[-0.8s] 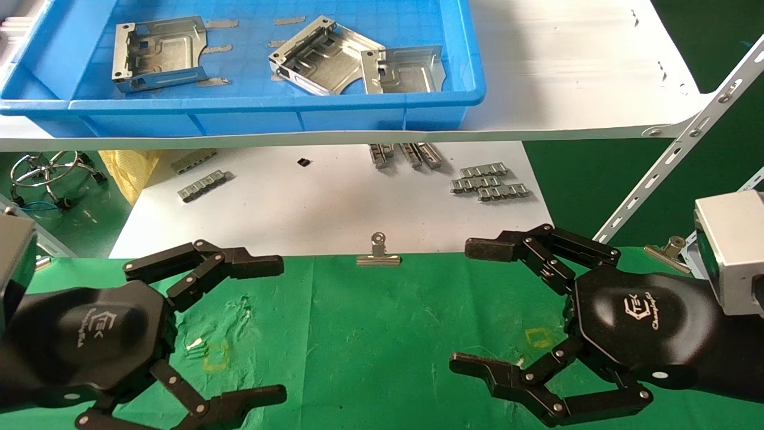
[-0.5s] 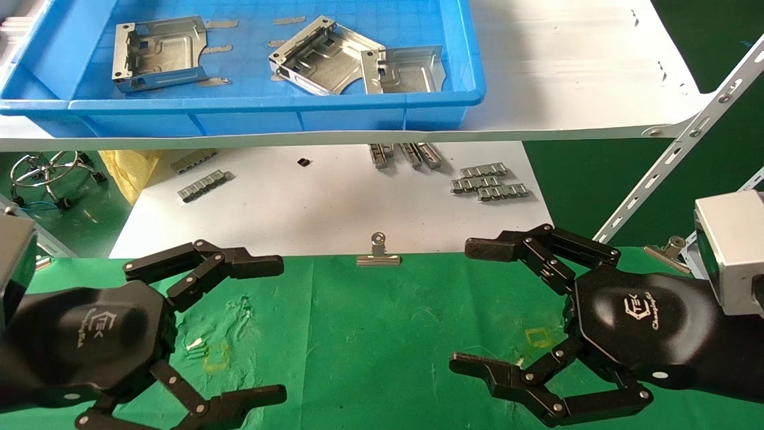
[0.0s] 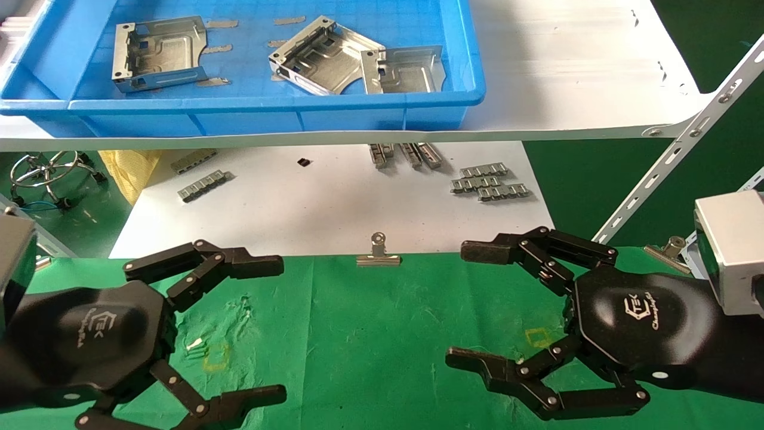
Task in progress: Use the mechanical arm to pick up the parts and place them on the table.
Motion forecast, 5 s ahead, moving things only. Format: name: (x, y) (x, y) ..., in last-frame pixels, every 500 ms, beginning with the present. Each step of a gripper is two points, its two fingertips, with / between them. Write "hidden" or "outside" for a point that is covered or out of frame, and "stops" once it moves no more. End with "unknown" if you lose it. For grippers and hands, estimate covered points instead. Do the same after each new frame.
silver metal bracket: (327, 56) (327, 56) (327, 56) (327, 56) (327, 56) (327, 56) (324, 53) (319, 41) (313, 20) (308, 0) (288, 67)
robot's left gripper: (282, 378)/(279, 271) (282, 378)/(279, 271) (280, 290)/(268, 200) (300, 58)/(266, 13) (322, 50)/(286, 17) (312, 52)/(277, 21) (305, 41)/(276, 19) (289, 22)/(277, 13) outside outside (252, 36)/(247, 25)
robot's right gripper: (455, 357)/(462, 249) (445, 336)/(451, 262) (439, 310)/(441, 282) (439, 299)/(439, 293) (439, 299)/(439, 293) (439, 299)/(439, 293) (439, 299)/(439, 293) (439, 299)/(439, 293) (439, 299)/(439, 292) (439, 309)/(441, 283) (445, 335)/(450, 263)

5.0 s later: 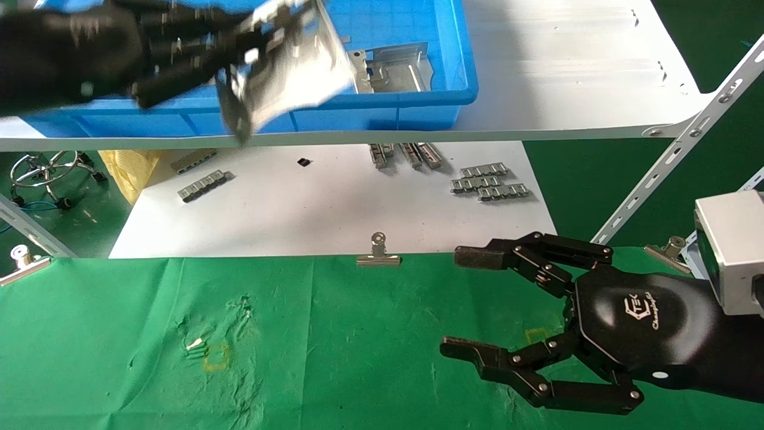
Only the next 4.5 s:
silver metal bracket: (288, 67) (234, 245) (214, 312) (205, 348) stops
robot's left gripper: (252, 36)/(247, 25) (224, 216)/(222, 206) (204, 298)/(204, 290) (202, 315)/(203, 305) (210, 300)/(208, 276) (212, 299)/(202, 256) (229, 298)/(216, 242) (249, 296)/(236, 234) (265, 311)/(255, 237) (279, 358)/(274, 261)
robot's right gripper: (445, 335)/(450, 263) (455, 357)/(462, 250) stops

